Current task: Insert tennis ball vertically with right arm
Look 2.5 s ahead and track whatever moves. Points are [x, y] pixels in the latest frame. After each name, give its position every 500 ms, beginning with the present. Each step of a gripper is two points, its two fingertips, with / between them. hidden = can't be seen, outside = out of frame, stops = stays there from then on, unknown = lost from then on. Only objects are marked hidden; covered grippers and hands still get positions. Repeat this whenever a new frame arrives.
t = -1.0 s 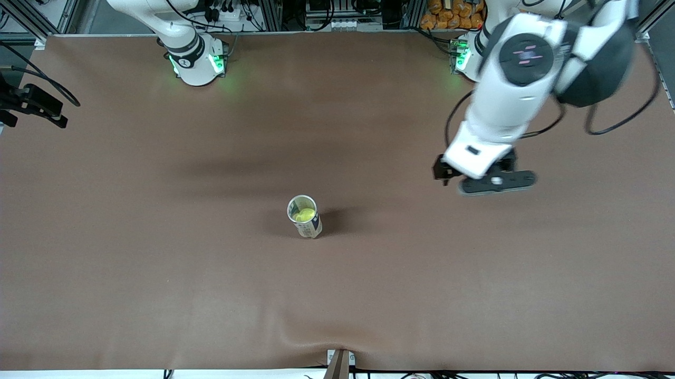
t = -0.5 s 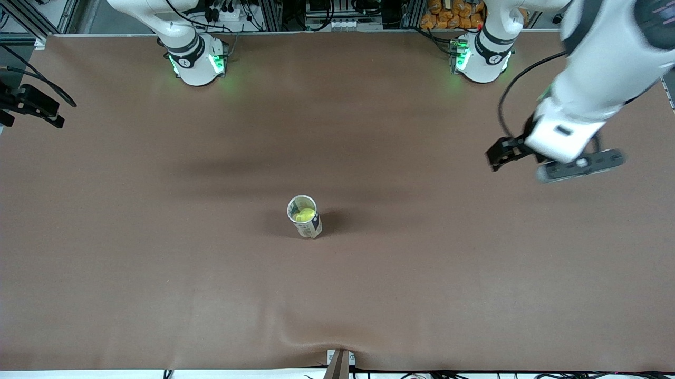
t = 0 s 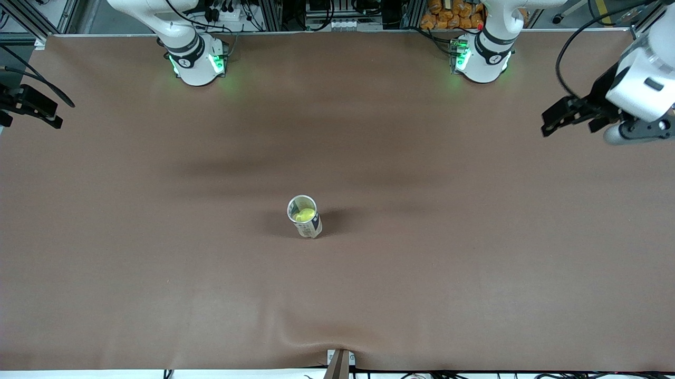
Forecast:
robot's left gripper: [544, 134]/[588, 129] [552, 111]/[596, 108] [560, 104]/[606, 102] [562, 106]/[607, 104] [561, 111]/[607, 109] [565, 111]/[610, 109]

